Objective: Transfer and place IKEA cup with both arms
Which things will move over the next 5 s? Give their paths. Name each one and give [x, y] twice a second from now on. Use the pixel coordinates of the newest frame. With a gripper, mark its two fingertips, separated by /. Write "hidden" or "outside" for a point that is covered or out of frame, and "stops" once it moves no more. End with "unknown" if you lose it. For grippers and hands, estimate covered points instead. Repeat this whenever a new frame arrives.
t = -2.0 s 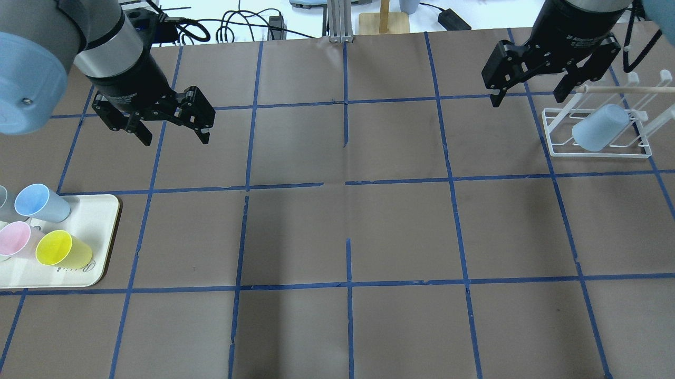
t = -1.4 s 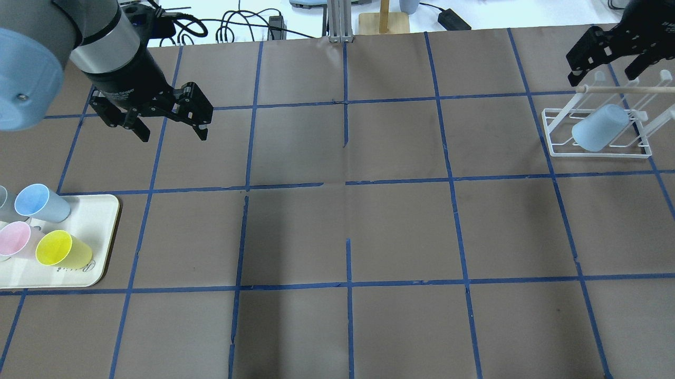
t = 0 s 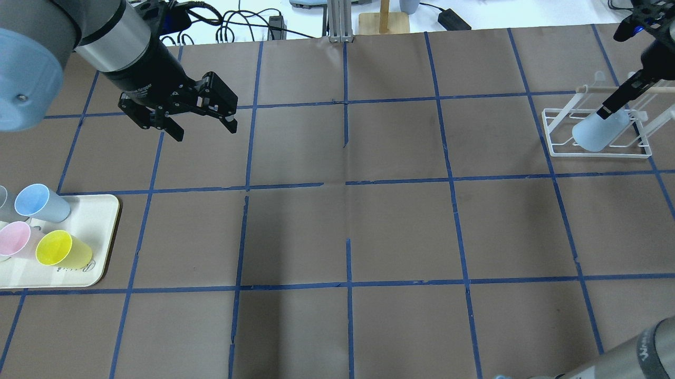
light blue cup: [601, 127] [600, 128] [599, 128] [600, 128] [601, 128] [601, 127] [600, 127] [608, 120] [617, 105] [586, 93] [546, 83]
robot's left gripper: [184, 137]/[233, 129] [194, 141]/[241, 133] [210, 142]/[254, 130] [212, 142]/[256, 129] [214, 142]/[258, 128] [244, 137]/[283, 115] [257, 127]/[283, 90] [281, 116]/[294, 71] [308, 119]/[319, 77] [320, 114]/[321, 68] [329, 116]/[330, 68]
robot's right gripper: [603, 114]/[631, 93] [598, 119]/[624, 98] [595, 125]/[620, 105] [591, 129]/[616, 109] [593, 128]/[619, 108] [596, 129]/[622, 110] [597, 129]/[616, 115] [603, 123]/[622, 109] [626, 106]/[648, 89] [623, 90]/[647, 73] [546, 80]/[560, 72]

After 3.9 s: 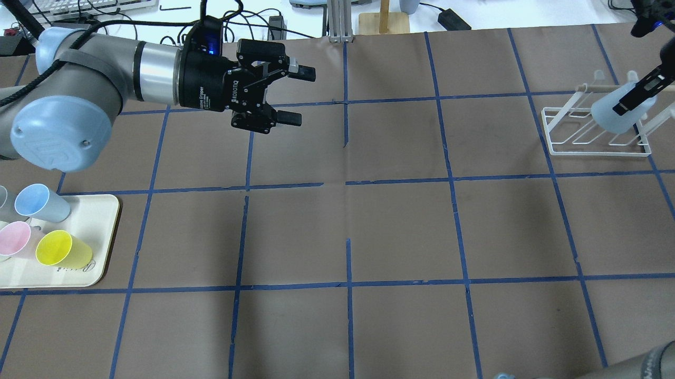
light blue cup: [622, 107] [592, 95] [559, 83] [488, 84] [418, 84] [392, 88] [388, 89] [385, 81] [381, 73] [378, 81] [378, 92]
robot's left gripper: [303, 118]/[316, 77] [319, 115]/[321, 71] [326, 114]/[327, 67] [338, 115]/[339, 66] [347, 106]/[344, 53] [355, 100]/[348, 43] [360, 90]/[349, 28] [376, 85]/[366, 32] [384, 80]/[378, 41] [385, 73]/[382, 46] [385, 73]/[381, 44]
robot's right gripper: [620, 109]/[641, 93] [634, 93]/[658, 74] [560, 82]/[576, 73] [480, 68]/[488, 62] [418, 81]/[426, 72] [396, 91]/[404, 79] [392, 94]/[402, 81] [388, 85]/[397, 73] [384, 76]/[394, 64] [387, 76]/[399, 61] [390, 76]/[402, 61]

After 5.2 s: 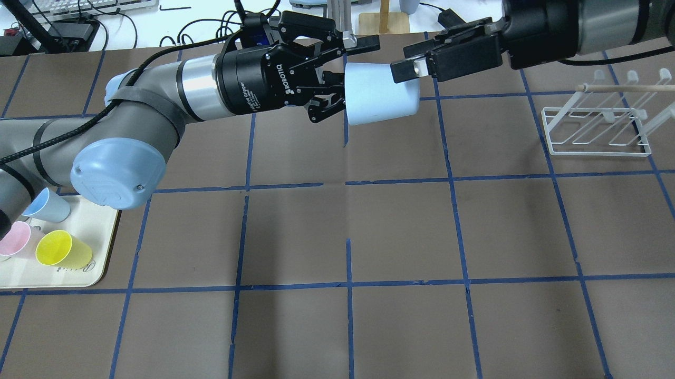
light blue cup: [382, 93] [358, 85] [333, 78] [291, 90] [245, 109] [167, 155] [95, 175] [71, 183] [68, 189] [67, 196] [79, 205]
robot's left gripper: [385, 73]/[381, 44] [370, 70]/[367, 44] [334, 56]/[334, 54] [295, 69]/[295, 67] [258, 92]/[259, 91] [188, 145]/[190, 144] [110, 174]/[111, 174] [84, 186]/[86, 186] [86, 189]/[87, 189] [82, 196]/[83, 196] [81, 201]/[92, 202]
robot's right gripper: [391, 73]/[404, 57] [421, 80]/[441, 64] [484, 124]/[517, 107] [536, 119]/[591, 109] [499, 101]/[557, 100] [479, 98]/[536, 100] [471, 100]/[527, 102] stops

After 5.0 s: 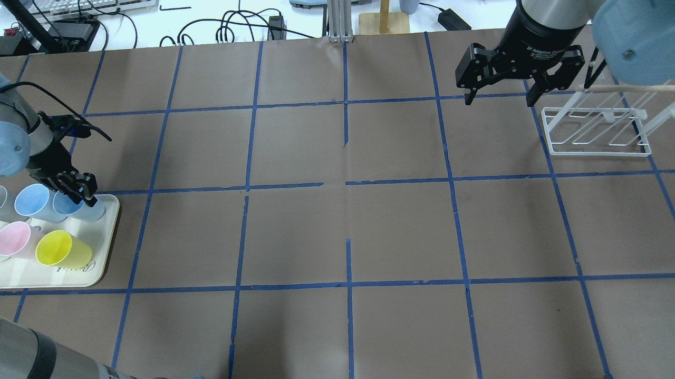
robot's left gripper: [81, 201]/[93, 203] [60, 182]/[93, 188] [72, 129]/[113, 134] [129, 119]/[180, 122] [152, 140]/[205, 145] stops

